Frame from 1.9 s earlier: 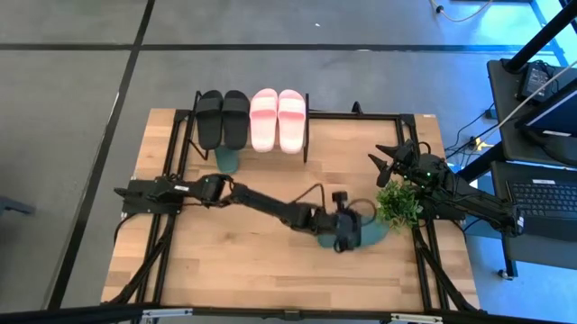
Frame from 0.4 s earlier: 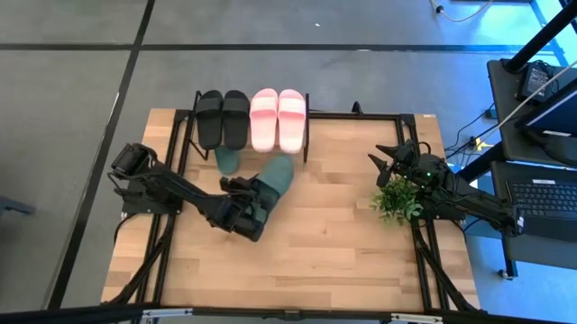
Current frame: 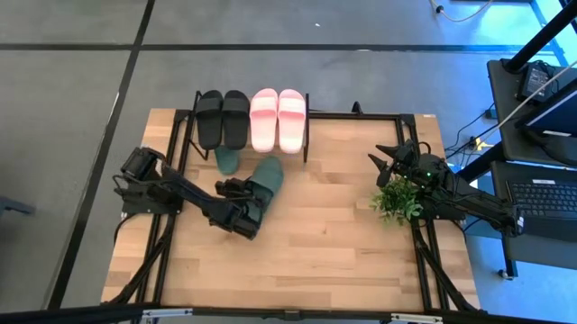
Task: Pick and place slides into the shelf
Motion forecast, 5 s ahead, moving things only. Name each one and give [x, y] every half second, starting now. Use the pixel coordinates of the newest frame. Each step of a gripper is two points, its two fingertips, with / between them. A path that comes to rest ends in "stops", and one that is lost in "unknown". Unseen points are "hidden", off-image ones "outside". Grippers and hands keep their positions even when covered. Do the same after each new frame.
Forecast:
teal slide: [261, 187] [259, 184] [255, 177] stops
robot's left gripper: [253, 178]/[253, 178] [248, 174]/[249, 174] [242, 167]/[242, 167] [238, 167]/[240, 166] [237, 169]/[240, 168] [238, 170]/[247, 169] [238, 179]/[249, 182] [255, 211]/[261, 220] [253, 210]/[258, 220] [255, 205]/[259, 216] [256, 221]/[256, 231]

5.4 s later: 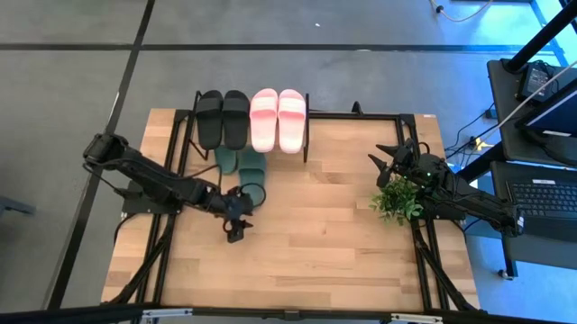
teal slide: [252, 176] [252, 176] [252, 176] [250, 157] [250, 147] stops
robot's left gripper: [252, 216]/[253, 226] [256, 215]/[256, 225] [256, 213]/[257, 223] [256, 189]/[259, 198] [254, 176]/[258, 184] [269, 203]/[267, 210] [257, 178]/[252, 188] [239, 171]/[235, 180] [232, 170]/[227, 178] [228, 160]/[225, 168] [227, 155]/[229, 162]
robot's right gripper: [370, 154]/[377, 146] [370, 154]/[377, 146] [370, 154]/[377, 146] [370, 154]/[377, 146] [370, 154]/[377, 146] [370, 154]/[377, 146] [370, 154]/[377, 146] [370, 154]/[377, 146] [373, 147]/[381, 139] [374, 144]/[381, 137] [376, 142]/[382, 134]

